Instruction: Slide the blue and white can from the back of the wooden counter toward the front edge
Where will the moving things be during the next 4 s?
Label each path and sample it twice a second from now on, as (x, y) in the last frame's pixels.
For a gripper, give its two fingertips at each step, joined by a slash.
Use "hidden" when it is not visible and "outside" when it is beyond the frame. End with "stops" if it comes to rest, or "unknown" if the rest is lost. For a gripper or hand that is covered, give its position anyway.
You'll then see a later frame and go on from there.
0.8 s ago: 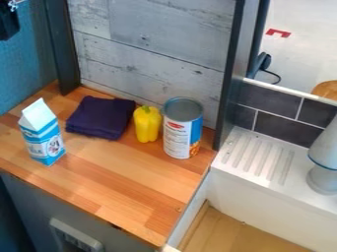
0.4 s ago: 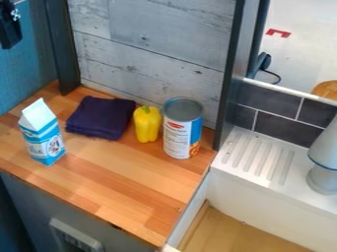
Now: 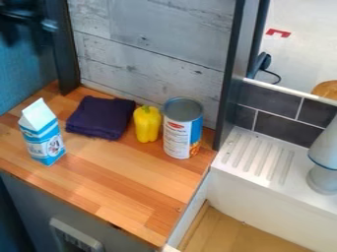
blue and white can: (182, 128) (182, 128) (182, 128) (182, 128) (182, 128) (180, 132) (173, 143) (162, 155) (152, 164)
black robot gripper: (11, 45)/(38, 54) (93, 63)/(119, 73) (135, 73)/(159, 85) (170, 83)/(194, 96) (180, 93)/(205, 107) (176, 101)/(203, 114) (168, 112)/(197, 125) (159, 122)/(187, 136) (148, 129)/(177, 145)

